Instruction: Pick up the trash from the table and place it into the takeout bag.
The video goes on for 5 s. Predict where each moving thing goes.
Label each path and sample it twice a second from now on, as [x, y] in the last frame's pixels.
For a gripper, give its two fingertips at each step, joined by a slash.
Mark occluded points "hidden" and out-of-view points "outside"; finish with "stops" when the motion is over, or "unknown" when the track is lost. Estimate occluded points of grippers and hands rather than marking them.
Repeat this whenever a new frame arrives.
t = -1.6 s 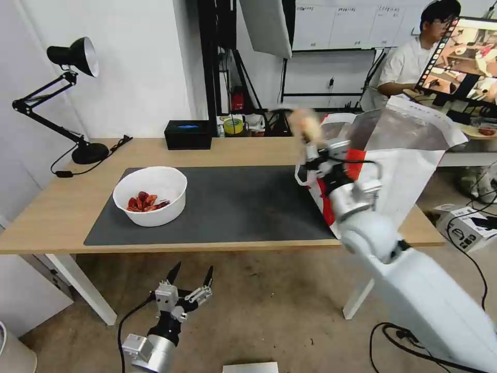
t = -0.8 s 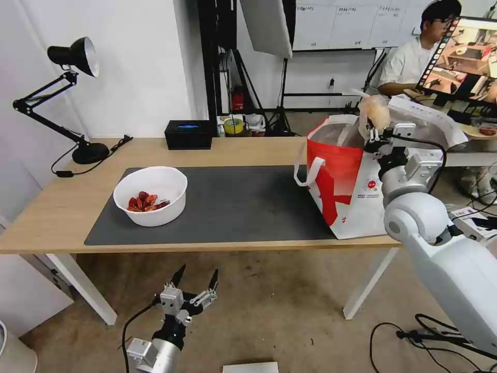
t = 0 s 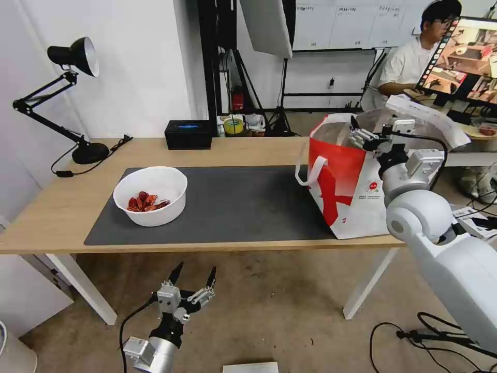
robot's left gripper: [182, 264]/[215, 269] [176, 262]/[210, 266] [171, 263]/[205, 265] [170, 262]/[204, 266] [165, 259]/[199, 262] [107, 197]/[144, 193] [112, 174]/[145, 170] [93, 193]/[128, 189] [96, 202]/[129, 196] [106, 199]/[123, 197] [122, 199]/[122, 199]
robot's right gripper: [393, 114]/[352, 115] [338, 136]/[301, 145] [320, 220]/[288, 233] [321, 259]/[290, 268] stops

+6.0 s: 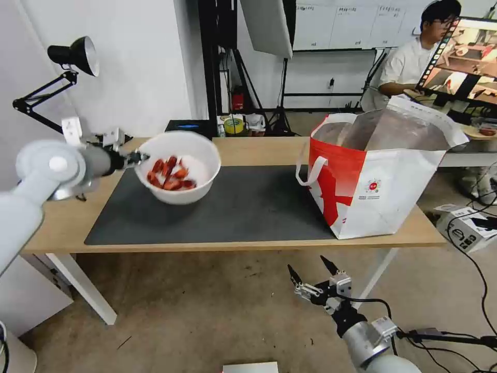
white bowl with red food scraps: [177, 167] [230, 130] [284, 93] [333, 68] [362, 92] [366, 109] [362, 131] [359, 154] [351, 170] stops
robot's left gripper: [149, 153]/[150, 153] [191, 113]/[191, 113] [256, 73]/[256, 73] [292, 60]/[292, 60] [319, 87]/[319, 87] [325, 97]/[325, 97] [334, 109]/[334, 109] [330, 134]/[338, 135] [316, 113]/[345, 112] [241, 93]/[275, 92] [177, 125]/[209, 126]

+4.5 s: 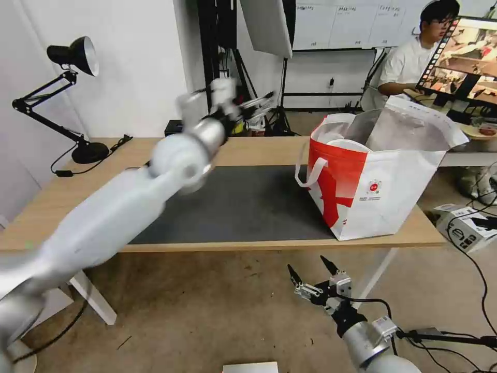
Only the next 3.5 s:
robot's left gripper: [241, 93]/[275, 92] [177, 125]/[209, 126] [155, 167]/[188, 172] [122, 205]/[157, 207] [110, 234]/[145, 233] [117, 247]/[151, 245] [116, 258]/[150, 255] unknown

